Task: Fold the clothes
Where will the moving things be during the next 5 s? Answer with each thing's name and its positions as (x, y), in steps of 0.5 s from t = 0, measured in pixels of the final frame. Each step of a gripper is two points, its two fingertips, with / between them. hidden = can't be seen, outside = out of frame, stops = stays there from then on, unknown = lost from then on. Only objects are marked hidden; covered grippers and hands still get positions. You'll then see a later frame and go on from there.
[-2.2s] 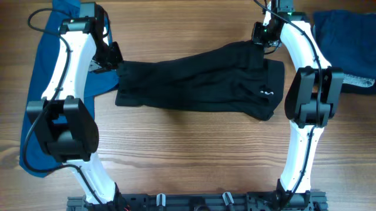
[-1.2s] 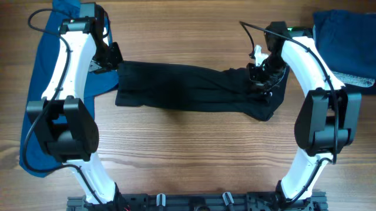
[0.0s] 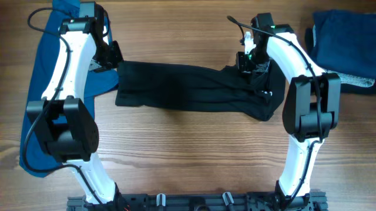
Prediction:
black T-shirt: (203, 90) (220, 60) (222, 58) (222, 58) (222, 58) (221, 56) (215, 48) (209, 47) (213, 52) (232, 58) (232, 58)
robot's left gripper: (112, 67)/(115, 66) (112, 67)/(114, 66) (132, 71)/(138, 70) (150, 72)/(159, 73) (144, 71)/(156, 72) (151, 69)/(151, 69) (128, 16)/(128, 16) (126, 29)/(126, 29) (109, 15)/(109, 15) (133, 39)/(142, 40) (157, 76)/(165, 76)
robot's right gripper: (240, 74)/(241, 74) (254, 21)/(254, 21) (255, 20)/(255, 20) (255, 20)/(255, 20) (255, 20)/(255, 20) (255, 20)/(255, 20) (255, 20)/(255, 20) (256, 22)/(256, 22) (267, 11)/(267, 11) stops

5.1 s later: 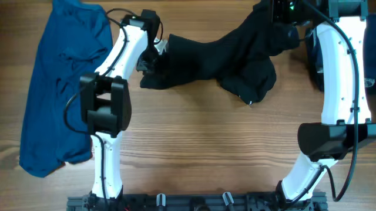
black T-shirt: (232, 58) (233, 58) (229, 56) (226, 79) (148, 124) (129, 134) (129, 134) (128, 134) (128, 134) (131, 127) (159, 86)
robot's left gripper: (159, 77)/(167, 78) (167, 78)/(167, 78) (149, 21)/(149, 21) (90, 23)/(90, 23) (78, 35)/(78, 35) (110, 32)/(110, 32) (97, 22)/(97, 22) (95, 22)/(95, 22) (95, 22)/(95, 22) (95, 22)/(95, 22) (98, 13)/(98, 13)
robot's right gripper: (268, 12)/(268, 12) (268, 12)/(268, 12) (281, 11)/(281, 11) (325, 49)/(326, 49) (338, 51)/(338, 51) (267, 39)/(271, 39) (195, 81)/(207, 81) (167, 113)/(183, 116) (164, 112)/(176, 116) (169, 111)/(169, 111) (223, 37)/(223, 37)

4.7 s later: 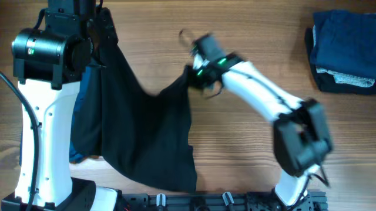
black T-shirt: (132, 123) (145, 92) (110, 108) (117, 111) (109, 114) (109, 117) (112, 119) (112, 120) (113, 121) (123, 110) (138, 98)
robot's left gripper: (95, 22)/(95, 22) (86, 7)/(86, 7) (46, 30)/(46, 30) (69, 35)/(69, 35) (53, 40)/(53, 40) (53, 62)/(53, 62) (55, 64)/(55, 64) (56, 67)/(56, 66) (58, 66)/(58, 66) (70, 33)/(70, 33) (52, 45)/(52, 45)
robot's right gripper: (184, 82)/(184, 82) (263, 31)/(263, 31) (343, 18)/(344, 18) (253, 30)/(264, 30) (169, 57)/(180, 53) (114, 84)/(125, 74) (94, 124)/(103, 110) (88, 137)/(95, 125) (154, 66)/(154, 65) (154, 77)/(154, 77) (139, 110)/(139, 110)

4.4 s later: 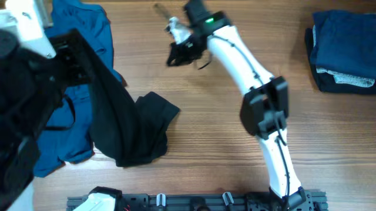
black T-shirt: (120, 113) (135, 101) (150, 89) (168, 82) (194, 91) (194, 91) (194, 91) (194, 91) (195, 86) (196, 74) (199, 76)
robot's left gripper: (77, 31)/(77, 31) (51, 46)/(51, 46) (58, 51)/(58, 51) (89, 48)/(89, 48) (135, 67)/(135, 67) (152, 67)/(152, 67) (138, 62)/(138, 62) (136, 60)/(136, 60) (136, 56)/(136, 56) (128, 43)/(128, 43) (98, 11)/(98, 11)
robot's right gripper: (167, 65)/(167, 65) (138, 110)/(138, 110) (162, 79)/(163, 79) (233, 64)/(233, 64) (247, 72)/(248, 72) (222, 22)/(231, 22) (193, 46)/(203, 45) (196, 52)/(196, 51) (229, 20)/(230, 20) (256, 19)/(256, 19) (289, 10)/(290, 10)

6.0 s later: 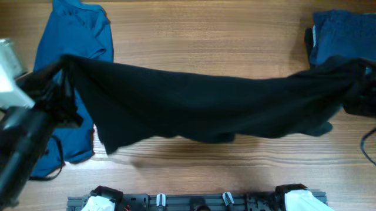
black T-shirt: (206, 103) (211, 92) (209, 81) stops
robot's left gripper: (70, 54)/(70, 54) (109, 29)/(109, 29) (119, 16)/(119, 16) (135, 12)/(137, 11) (107, 32)/(136, 24) (85, 64)/(117, 48) (73, 102)/(107, 81) (127, 121)/(150, 110) (136, 114)/(141, 113) (122, 111)/(122, 111) (113, 103)/(113, 103)
robot's right gripper: (359, 58)/(359, 58) (332, 32)/(332, 32) (271, 4)/(271, 4) (256, 9)/(256, 9) (256, 9)/(285, 12) (273, 34)/(307, 45) (297, 79)/(334, 94) (264, 107)/(279, 115) (264, 105)/(278, 112) (264, 107)/(278, 115) (250, 139)/(261, 145)

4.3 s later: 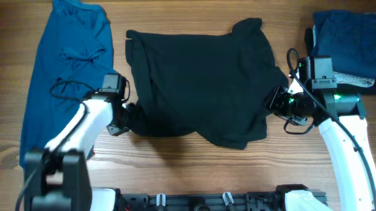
robot's left gripper: (132, 127)/(132, 127) (113, 105)/(113, 105) stops
robot's right gripper: (264, 103)/(278, 110) (257, 129)/(270, 135) (245, 135)/(254, 142) (250, 112)/(250, 112) (239, 96)/(260, 109) (251, 121)/(261, 127) (246, 127)/(254, 132) (256, 137)/(256, 137) (257, 141)/(257, 141) (258, 126)/(267, 129) (247, 121)/(271, 132)

